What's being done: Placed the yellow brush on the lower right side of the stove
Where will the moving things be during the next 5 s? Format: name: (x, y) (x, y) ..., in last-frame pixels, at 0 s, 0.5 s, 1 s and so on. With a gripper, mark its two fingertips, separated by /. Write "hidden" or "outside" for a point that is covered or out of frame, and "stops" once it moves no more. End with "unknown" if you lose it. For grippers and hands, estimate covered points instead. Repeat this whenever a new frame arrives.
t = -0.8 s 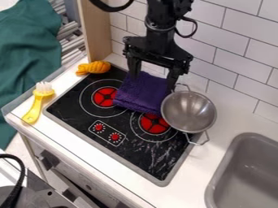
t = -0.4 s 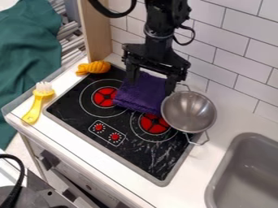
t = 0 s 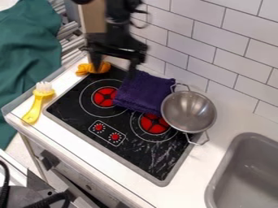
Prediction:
yellow dish brush: (38, 102) (38, 102) (38, 102) (42, 98) (46, 96) (58, 77) (70, 74) (84, 106) (105, 135) (136, 142) (152, 143)
black robot gripper: (97, 70)/(131, 79) (37, 96)/(69, 98) (26, 109)/(56, 108) (35, 108)/(53, 106) (39, 104)/(50, 104) (50, 86)/(59, 87) (60, 83)/(69, 85) (73, 114)/(83, 117) (95, 142)/(106, 146) (129, 144)/(138, 148) (145, 145)/(155, 149)

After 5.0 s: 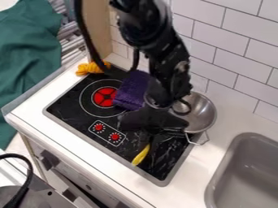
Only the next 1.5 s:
yellow dish brush: (152, 143) (144, 145) (145, 149) (147, 150)
black robot gripper: (145, 145)/(155, 149) (133, 152)/(149, 156) (114, 141)/(146, 142) (89, 115)/(132, 117)

